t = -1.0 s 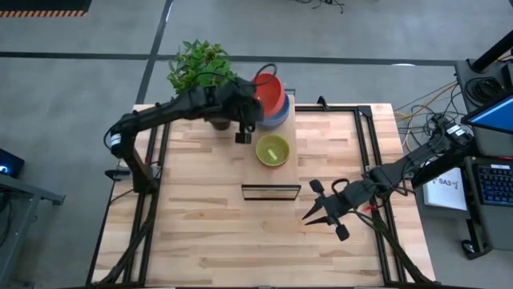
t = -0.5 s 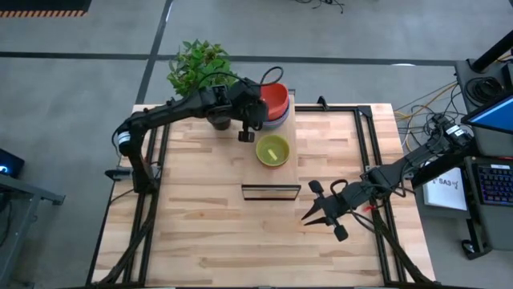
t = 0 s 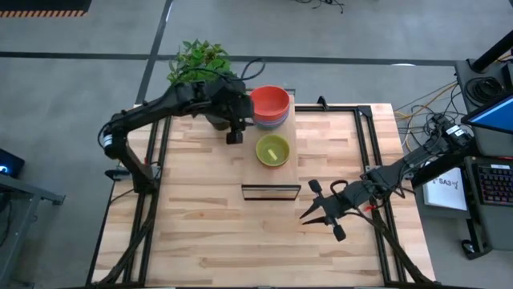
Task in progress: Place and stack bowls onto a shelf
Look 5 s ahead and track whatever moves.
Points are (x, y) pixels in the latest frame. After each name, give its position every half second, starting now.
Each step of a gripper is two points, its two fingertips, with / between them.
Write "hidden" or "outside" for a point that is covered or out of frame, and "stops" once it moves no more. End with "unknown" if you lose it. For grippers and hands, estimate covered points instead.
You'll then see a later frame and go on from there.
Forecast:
robot's left gripper: (254, 115)/(254, 124) (270, 110)/(271, 114) (269, 119)/(269, 122) (237, 193)/(235, 196) (208, 180)/(208, 183) (196, 174)/(195, 178) (198, 167)/(198, 170) (200, 159)/(200, 160) (202, 163)/(203, 164) (205, 167)/(205, 169) (207, 169)/(207, 171)
robot's right gripper: (302, 224)/(300, 220) (301, 223)/(299, 220) (301, 224)/(299, 220) (296, 207)/(295, 204) (295, 198)/(293, 194) (297, 186)/(296, 183) (310, 174)/(309, 170) (315, 168)/(314, 164) (314, 168)/(314, 165) (321, 166)/(320, 163) (333, 169)/(331, 165)

